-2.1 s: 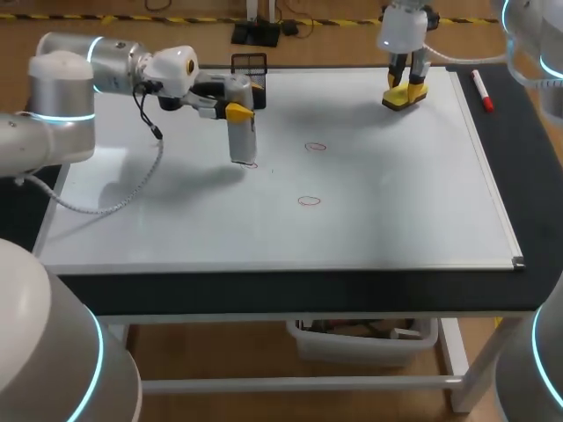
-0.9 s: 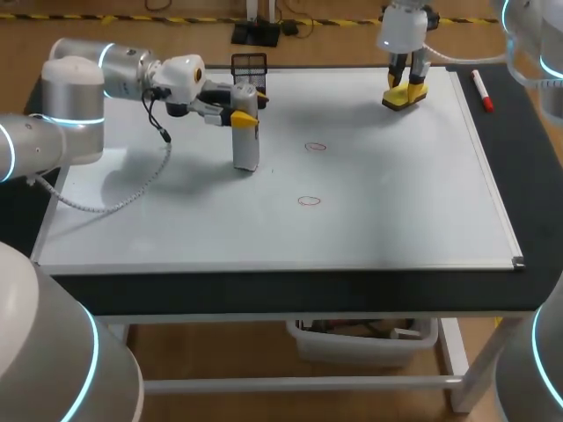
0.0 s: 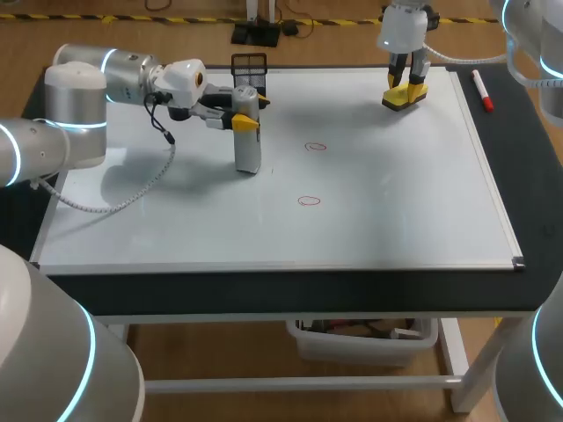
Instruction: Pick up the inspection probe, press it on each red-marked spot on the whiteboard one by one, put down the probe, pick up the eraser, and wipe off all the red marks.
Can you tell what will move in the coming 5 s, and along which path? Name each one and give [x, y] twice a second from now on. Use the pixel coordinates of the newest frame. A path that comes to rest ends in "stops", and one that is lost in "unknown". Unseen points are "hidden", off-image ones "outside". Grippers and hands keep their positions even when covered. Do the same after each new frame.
gray inspection probe: [246, 129] [245, 128] [223, 99] [185, 76] [165, 70] stops
yellow whiteboard eraser: [405, 96] [405, 96] [405, 96] [405, 96] [405, 96] [405, 96] [393, 99] [364, 109] [335, 118] [305, 130] [282, 137]
robot's left gripper: [258, 111] [257, 108] [231, 78] [193, 54] [174, 49] stops
robot's right gripper: [404, 92] [404, 92] [404, 92] [404, 92] [404, 92] [404, 92] [401, 93] [369, 106] [336, 115] [305, 130] [285, 135]

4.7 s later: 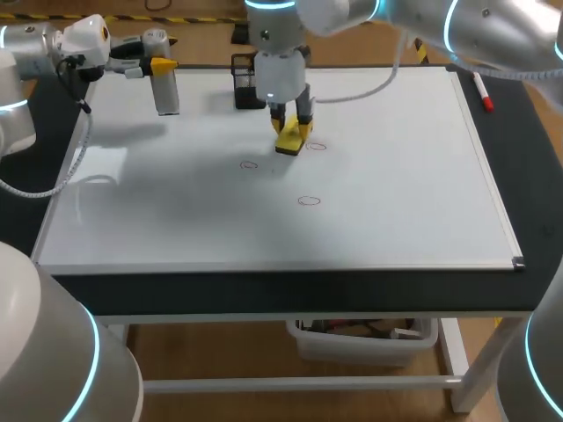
yellow whiteboard eraser: [293, 135] [276, 138] [259, 143] [251, 150] [243, 156] [240, 161] [251, 161] [266, 161] [285, 148] [304, 131] [323, 115]
robot's right gripper: [295, 133] [277, 137] [262, 142] [245, 149] [239, 156] [241, 161] [253, 163] [270, 162] [273, 151] [283, 136] [325, 115]

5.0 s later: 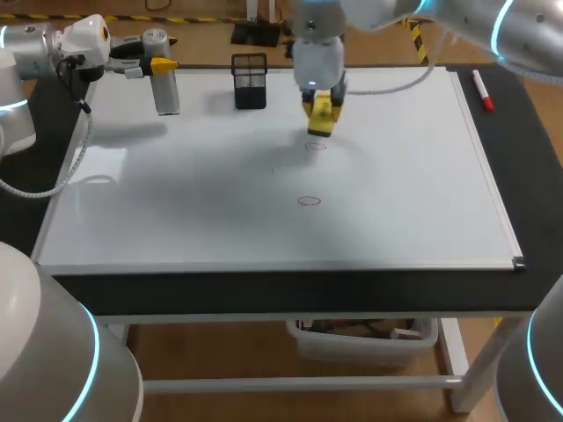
gray inspection probe: [162, 72] [162, 72] [162, 72] [162, 72] [163, 73] [176, 77] [217, 80] [247, 84] [276, 94] [294, 100] [304, 103]
yellow whiteboard eraser: [323, 115] [353, 115] [383, 114] [413, 113] stops
robot's left gripper: [170, 50] [170, 50] [170, 50] [170, 50] [170, 50] [185, 57] [228, 60] [258, 63] [288, 74] [314, 82] [324, 86]
robot's right gripper: [325, 115] [369, 112] [406, 111] [414, 112] stops

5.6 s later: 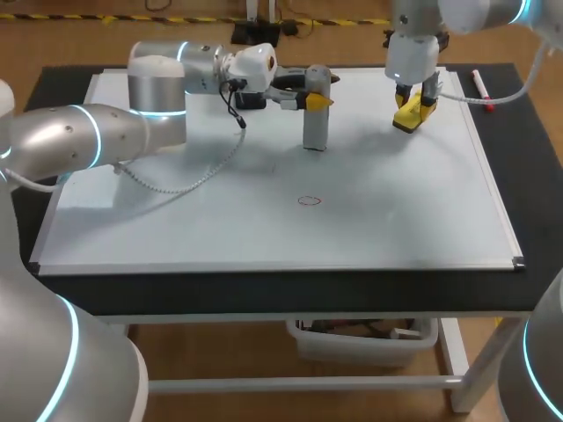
gray inspection probe: [317, 107] [316, 109] [316, 108] [316, 108] [306, 104] [282, 94] [256, 86] [225, 88] [197, 89] [181, 93] [179, 94]
yellow whiteboard eraser: [413, 113] [413, 113] [413, 113] [413, 113] [413, 113] [413, 113] [413, 113] [413, 113] [413, 113] [410, 114] [383, 115]
robot's left gripper: [330, 88] [329, 89] [329, 89] [329, 89] [327, 86] [307, 72] [264, 65] [233, 66] [203, 67] [187, 71] [187, 71]
robot's right gripper: [415, 111] [415, 111] [415, 111] [415, 111] [415, 111] [415, 111] [415, 111] [415, 111] [415, 111] [415, 111] [388, 115]

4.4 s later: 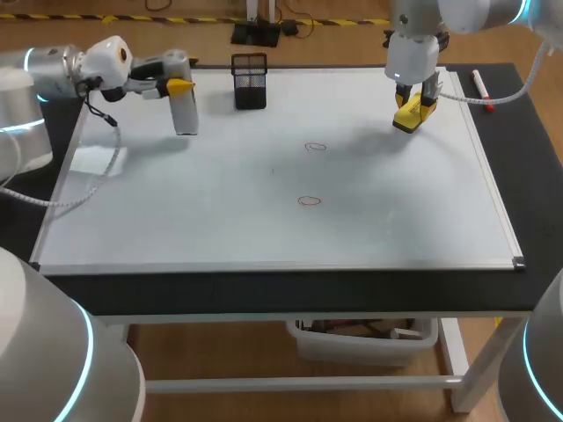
yellow whiteboard eraser: [413, 113] [392, 115] [346, 119] [308, 131] [298, 140] [297, 144] [306, 144] [324, 146] [333, 141] [341, 133] [354, 127]
robot's right gripper: [415, 111] [397, 114] [348, 117] [308, 132] [300, 141] [299, 144] [309, 145] [326, 147] [340, 148] [344, 136] [351, 123]

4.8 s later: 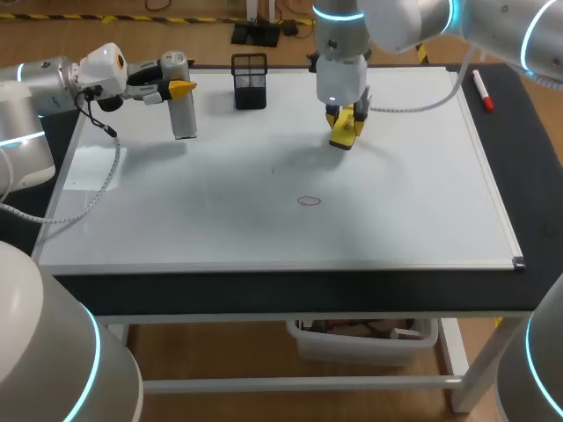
gray inspection probe: [179, 95] [179, 95] [179, 95] [179, 95] [179, 95] [179, 95] [214, 114] [249, 134] [284, 153] [301, 158] [307, 162]
yellow whiteboard eraser: [346, 128] [367, 124] [391, 122] [421, 123] [432, 121] stops
robot's left gripper: [187, 72] [187, 72] [187, 72] [187, 72] [187, 72] [187, 72] [219, 88] [260, 112] [297, 133] [316, 139] [323, 144]
robot's right gripper: [348, 128] [363, 121] [395, 121] [422, 123] [433, 121] stops

